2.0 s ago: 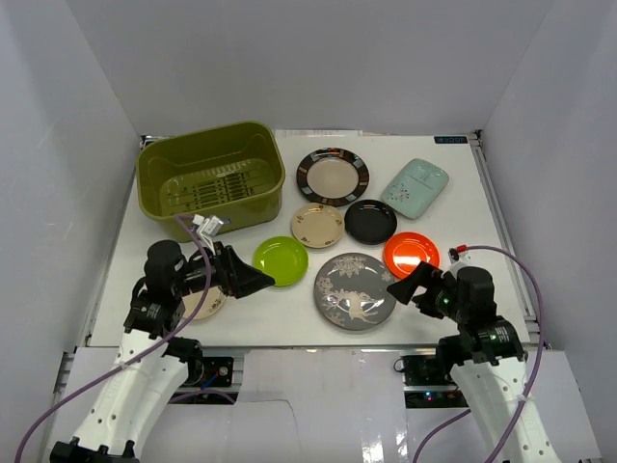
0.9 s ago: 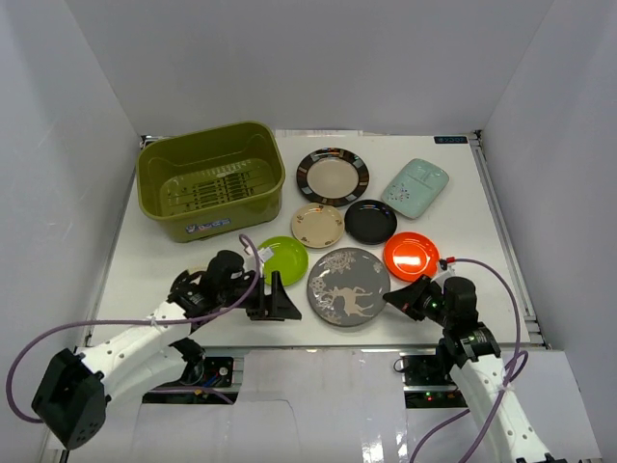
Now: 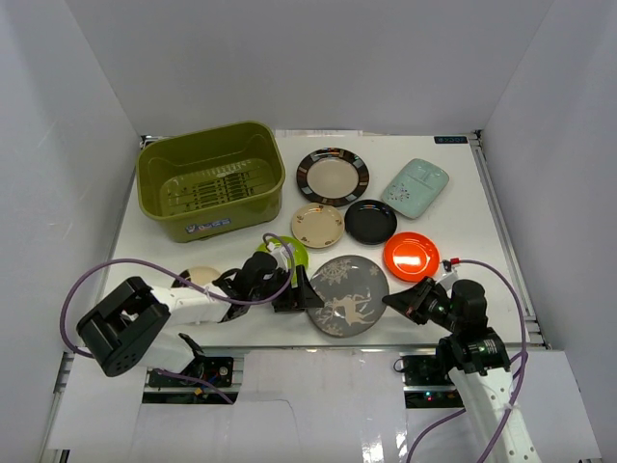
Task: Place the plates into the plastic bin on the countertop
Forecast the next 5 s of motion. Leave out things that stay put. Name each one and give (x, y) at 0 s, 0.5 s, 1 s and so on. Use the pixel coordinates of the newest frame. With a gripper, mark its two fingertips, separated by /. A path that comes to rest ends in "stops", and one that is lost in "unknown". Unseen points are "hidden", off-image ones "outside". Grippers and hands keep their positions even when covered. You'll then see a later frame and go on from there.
grey deer plate: (347, 296) (348, 299) (346, 298) (344, 298) (341, 297) (339, 297) (332, 267) (249, 130) (233, 163) (224, 189) (227, 188)
robot's left gripper: (304, 306)/(323, 303) (309, 307)/(325, 306) (306, 308)/(322, 307) (306, 308)/(323, 306) (306, 299)/(322, 297) (312, 301)/(319, 300) (320, 264)/(320, 264) (214, 138)/(214, 138) (196, 188)/(202, 181) (184, 185)/(203, 164) (201, 187)/(223, 170)
robot's right gripper: (384, 299)/(384, 299) (378, 296)/(388, 304) (374, 296)/(384, 305) (370, 298)/(379, 307) (370, 298)/(370, 298) (368, 303)/(368, 303) (363, 294)/(376, 301) (372, 289)/(388, 292) (371, 289)/(389, 291) (392, 241)/(393, 242) (418, 211)/(430, 225)

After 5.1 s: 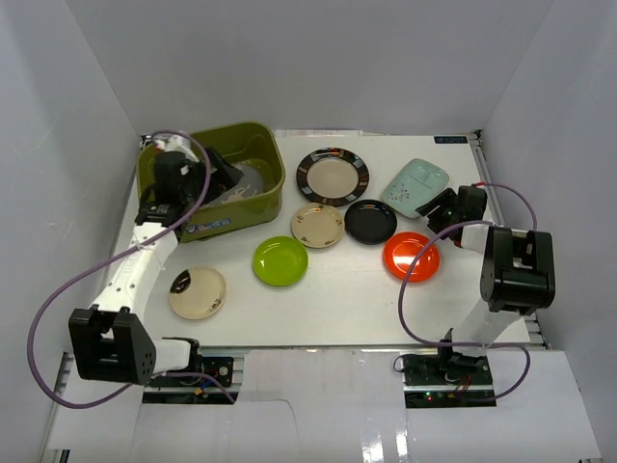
pale teal rectangular plate: (415, 188) (426, 188) (381, 188) (370, 200) (249, 136) (221, 168) (218, 184) (218, 190) stops
plate with dark striped rim: (333, 176) (333, 176) (333, 176) (333, 176) (333, 176) (333, 176) (333, 176) (333, 176) (334, 176) (343, 175) (355, 171)
robot's left gripper: (218, 187)/(242, 173) (305, 207)/(329, 206) (339, 197)/(359, 195) (348, 205)/(350, 205) (231, 148)/(232, 147) (204, 179)/(205, 178) (199, 200)/(210, 188) (188, 175)/(209, 155) (262, 188)/(286, 182) (285, 194)/(306, 188) (302, 190)/(319, 180)
robot's right gripper: (418, 209)/(429, 223) (433, 205)/(433, 205) (397, 205)/(398, 205) (384, 216)/(389, 220) (378, 212)/(390, 217) (358, 229)/(371, 235) (350, 210)/(366, 216) (362, 179)/(378, 186) (354, 173)/(361, 180) (378, 174)/(378, 174) (385, 174)/(385, 174)

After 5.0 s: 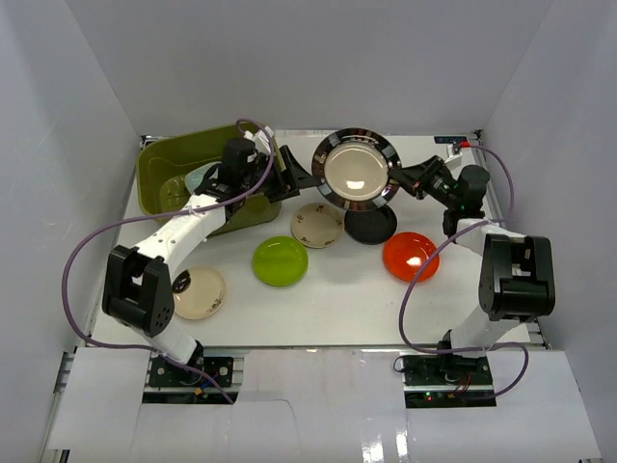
plate with dark striped rim: (357, 170) (336, 182) (225, 152) (219, 180) (214, 188) (217, 187) (215, 186) (213, 185) (209, 188) stops
cream plate with black patch: (198, 293) (198, 293) (198, 293) (198, 293) (198, 293) (198, 293) (198, 293) (203, 293) (227, 283) (239, 205) (211, 160)
robot's left gripper: (300, 192)/(317, 182) (314, 182)/(314, 182) (206, 159)/(206, 158) (194, 193)/(200, 184) (185, 201)/(202, 180) (184, 205)/(204, 187) (191, 216)/(215, 199) (182, 208)/(211, 197) (191, 159)/(218, 146) (187, 183)/(211, 176) (213, 234)/(238, 228)
robot's right gripper: (390, 170)/(390, 170) (368, 177)/(371, 184) (362, 194)/(372, 201) (328, 221)/(343, 221) (279, 255)/(297, 251) (224, 284)/(246, 278) (218, 285)/(234, 283) (230, 290)/(230, 290) (251, 282)/(251, 282) (273, 204)/(273, 204) (237, 158)/(237, 158)

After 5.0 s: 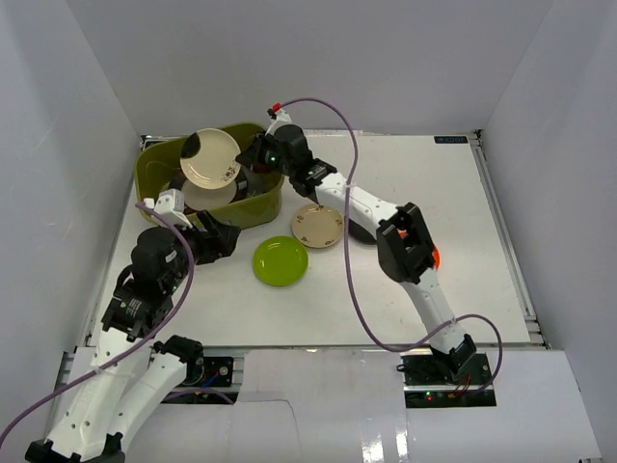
cream plate with black patch: (211, 158) (212, 178) (211, 182) stops
lime green plate: (281, 261) (281, 261) (281, 261) (281, 264) (255, 194) (217, 180) (210, 183) stops
beige floral plate: (317, 226) (317, 226) (317, 226) (317, 226) (316, 225) (315, 218) (305, 183) (247, 166) (217, 178) (210, 182) (210, 182)
robot's left gripper: (213, 232)/(238, 227) (232, 277)/(255, 266) (250, 283)/(271, 273) (261, 268)/(261, 268) (243, 203)/(243, 203) (184, 185)/(184, 185) (174, 198)/(197, 178) (202, 162)/(227, 150) (229, 170)/(254, 163) (324, 217)/(347, 216) (338, 224)/(359, 221)
robot's right gripper: (238, 158)/(238, 158) (227, 161)/(242, 162) (313, 193)/(313, 193) (337, 252)/(351, 256) (330, 232)/(339, 238) (335, 231)/(335, 231) (340, 196)/(340, 196) (270, 165)/(270, 165) (240, 174)/(253, 175) (415, 220)/(422, 224) (432, 264)/(443, 275)

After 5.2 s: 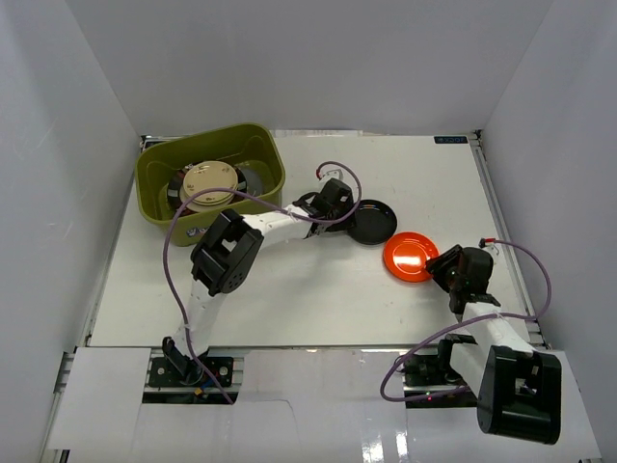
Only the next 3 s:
black plate: (370, 222) (365, 216) (300, 129) (220, 178) (210, 184) stops
orange plate: (411, 257) (403, 253) (391, 233) (304, 194) (236, 175) (215, 177) (210, 181)
robot's left gripper: (338, 224)/(355, 221) (342, 215)/(343, 215) (270, 135)/(270, 135) (180, 191)/(181, 191) (167, 184)/(187, 162) (182, 143)/(200, 129) (210, 172)/(224, 170)
robot's right gripper: (428, 262)/(436, 271) (426, 262)/(426, 263) (414, 239)/(414, 239) (331, 192)/(331, 192) (254, 161)/(254, 161) (226, 165)/(249, 164) (320, 234)/(341, 220)

